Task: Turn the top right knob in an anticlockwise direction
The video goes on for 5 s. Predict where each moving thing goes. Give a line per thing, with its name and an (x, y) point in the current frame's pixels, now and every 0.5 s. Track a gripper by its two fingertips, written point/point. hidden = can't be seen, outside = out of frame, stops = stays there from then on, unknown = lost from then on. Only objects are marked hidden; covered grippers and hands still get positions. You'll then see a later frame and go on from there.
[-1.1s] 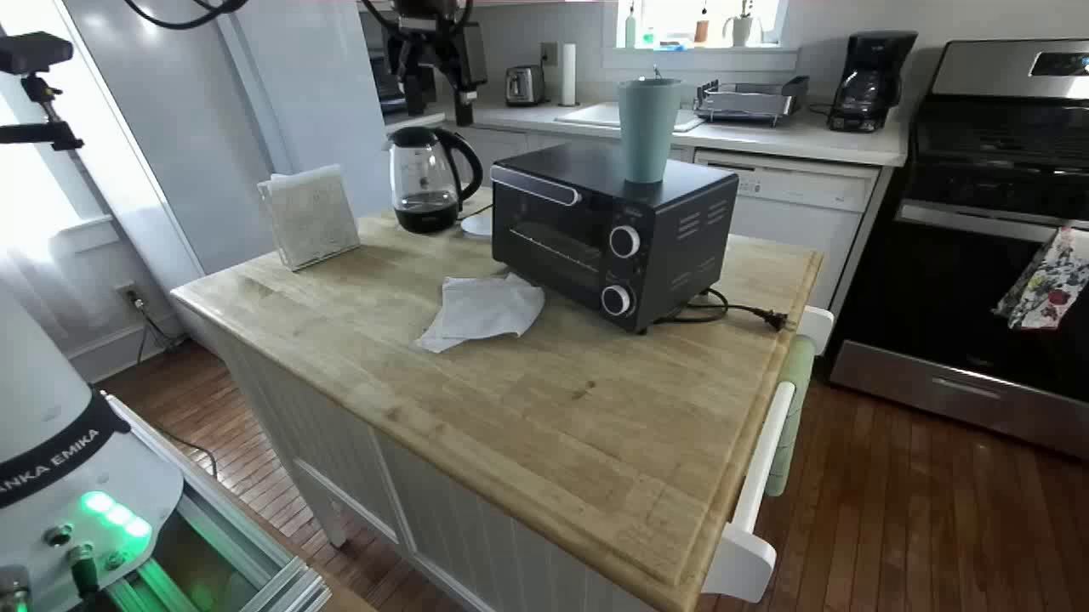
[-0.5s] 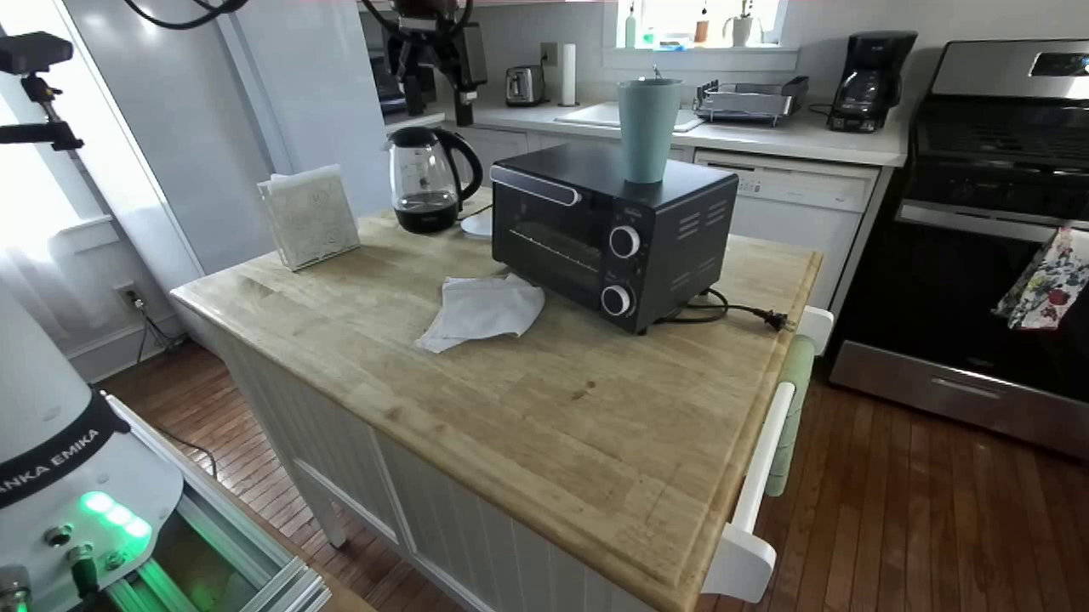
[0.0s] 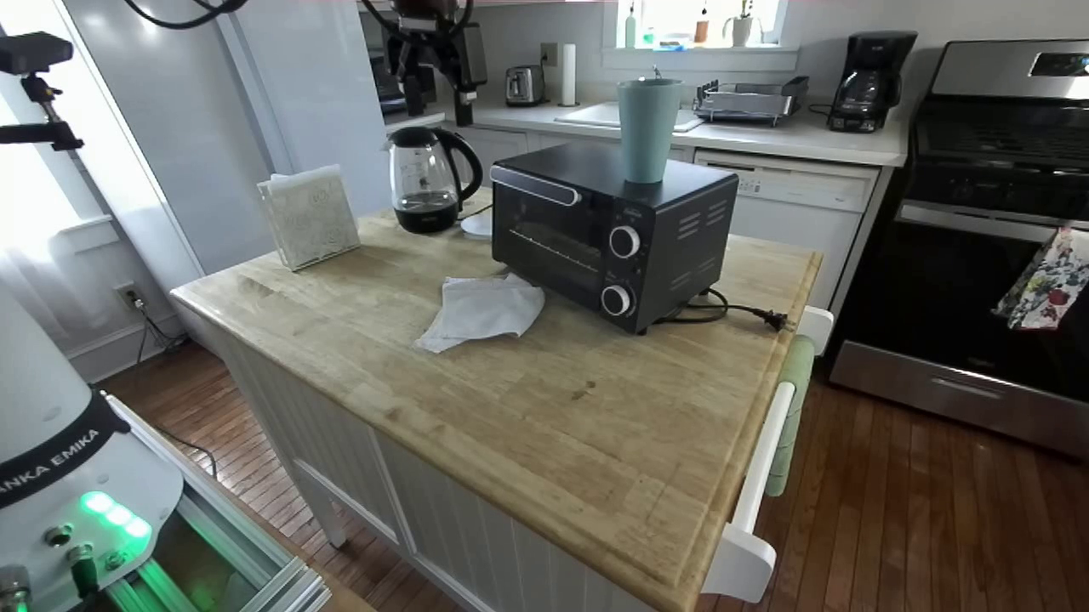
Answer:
gripper: (465, 125)/(420, 116) (491, 114)/(441, 93) (549, 127)/(503, 87) (586, 220)/(548, 171) (586, 288)/(547, 237) (588, 285)/(550, 234) (602, 267)/(558, 214) (626, 280)/(579, 228) (627, 290)/(586, 237) (627, 279)/(589, 227) (625, 274)/(589, 224)

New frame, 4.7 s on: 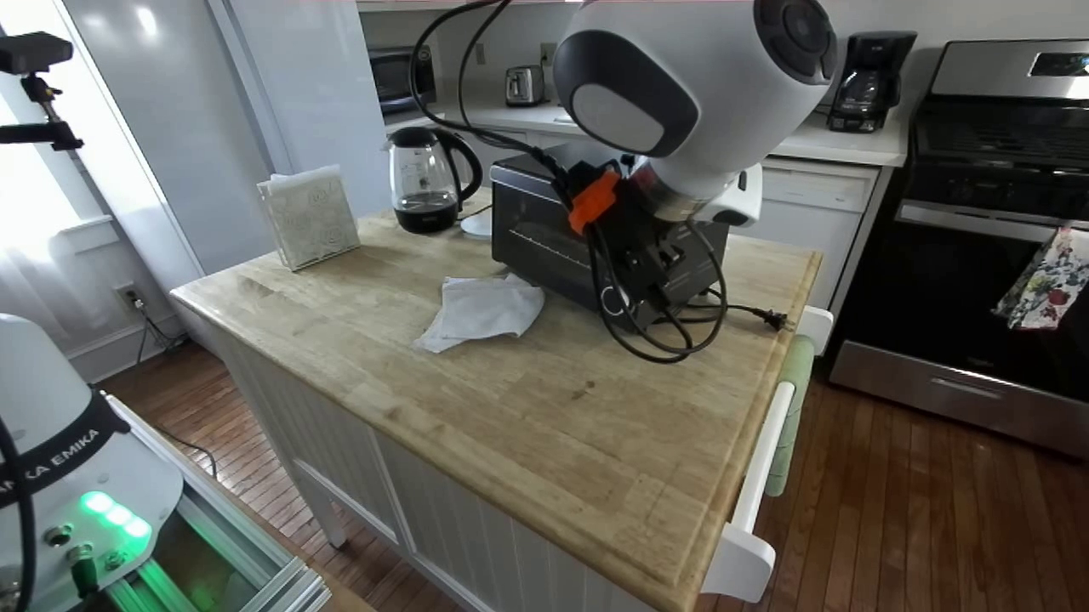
gripper: (627, 277)/(590, 226) (624, 271)/(588, 221) (621, 265)/(586, 216) (621, 264)/(585, 215) (621, 264)/(585, 215) (622, 262)/(583, 216) (632, 251)/(588, 208) (630, 228)/(584, 186) (627, 225)/(581, 183) (603, 206)/(556, 168) (588, 195)/(537, 166)

